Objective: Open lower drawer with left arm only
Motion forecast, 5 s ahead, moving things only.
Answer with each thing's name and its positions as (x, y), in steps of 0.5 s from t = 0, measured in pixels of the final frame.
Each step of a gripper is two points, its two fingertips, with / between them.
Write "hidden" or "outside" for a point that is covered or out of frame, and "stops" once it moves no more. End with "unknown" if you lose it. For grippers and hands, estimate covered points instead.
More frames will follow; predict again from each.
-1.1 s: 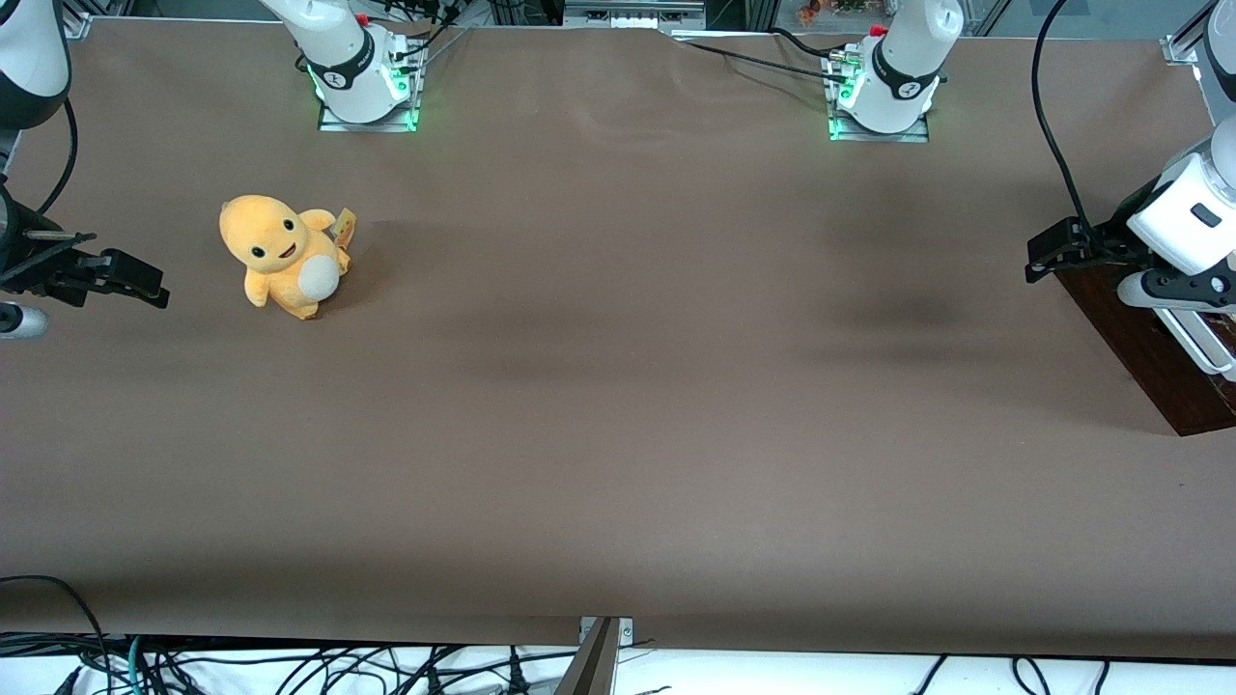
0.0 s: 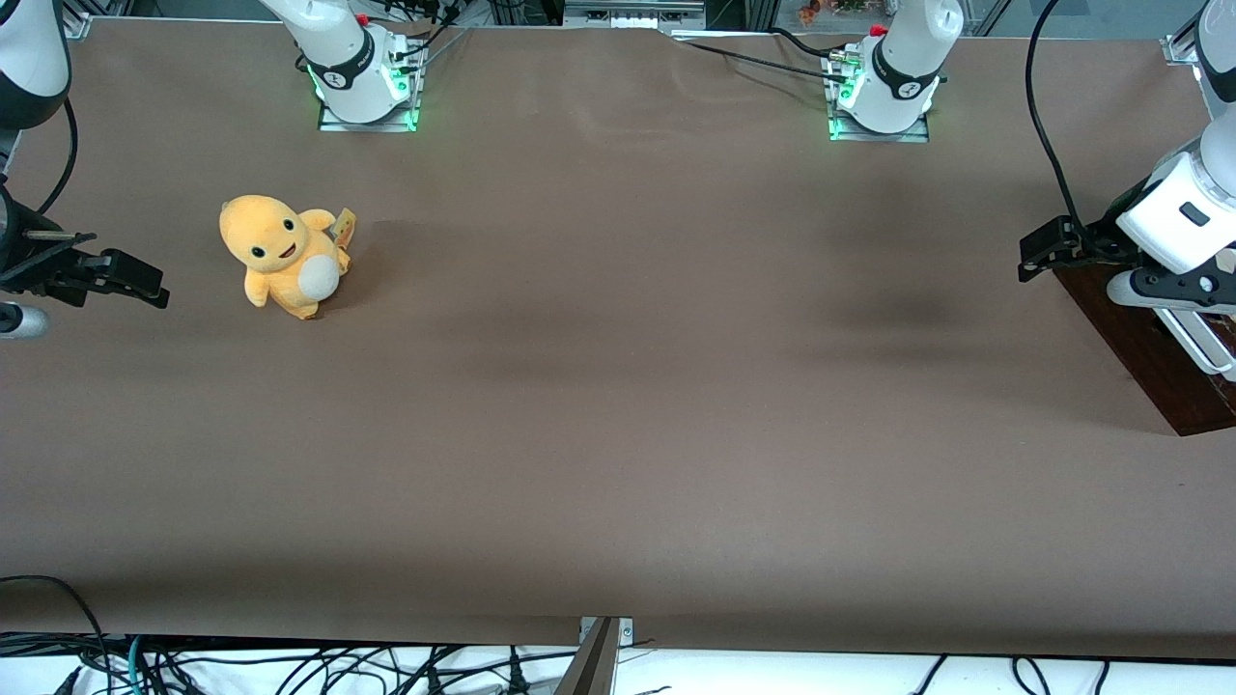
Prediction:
gripper: (1022, 275)/(1099, 281) (1022, 275)/(1099, 281) (1022, 275)/(1099, 281) (1021, 275)/(1098, 281) (1021, 275)/(1098, 282) (1009, 289)/(1082, 290) (1046, 319)/(1120, 311) (1105, 322)/(1179, 313) (1131, 320)/(1200, 312) (1157, 320)/(1192, 317) (1167, 321)/(1185, 319)

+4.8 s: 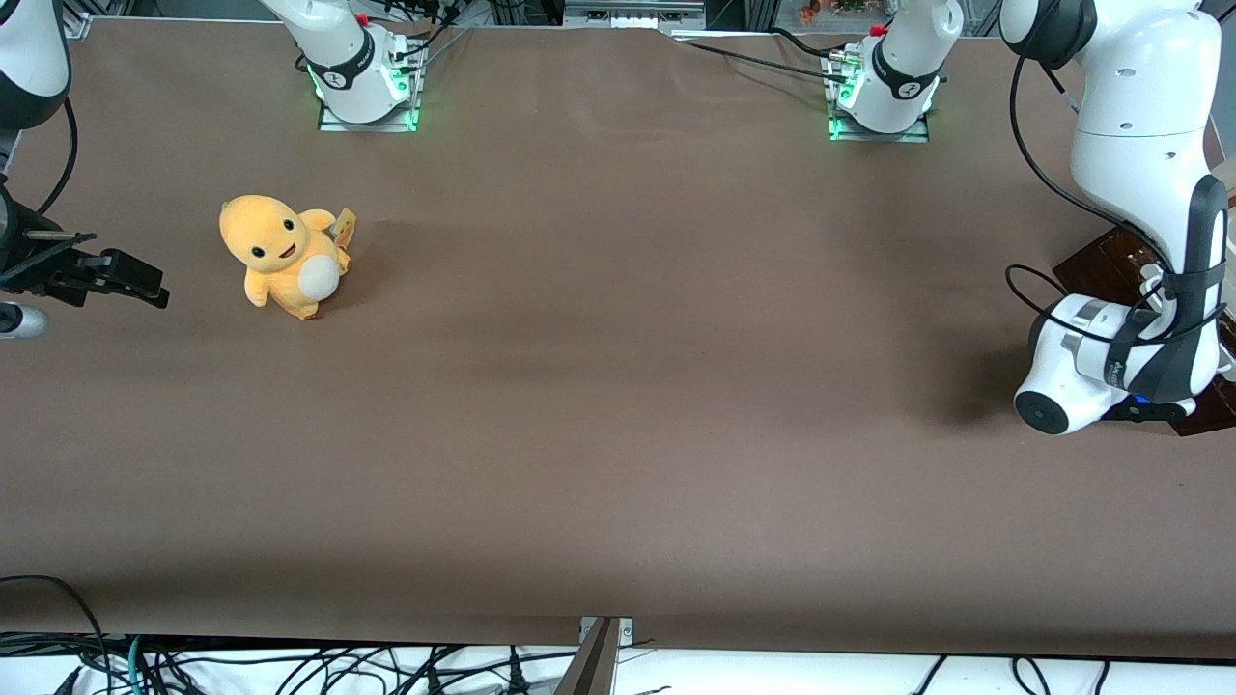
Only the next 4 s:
dark wooden lower drawer with white handle: (1207, 319) (1190, 324) (1178, 329) (1170, 333) stops
gripper: (1171, 319)/(1188, 317) (1149, 327)/(1166, 326) (1132, 335)/(1149, 334) (1125, 339)/(1141, 338) (1078, 352)/(1129, 349) (1000, 380)/(1064, 362) (976, 392)/(1036, 365) (1053, 379)/(1122, 365) (1068, 316)/(1147, 323)

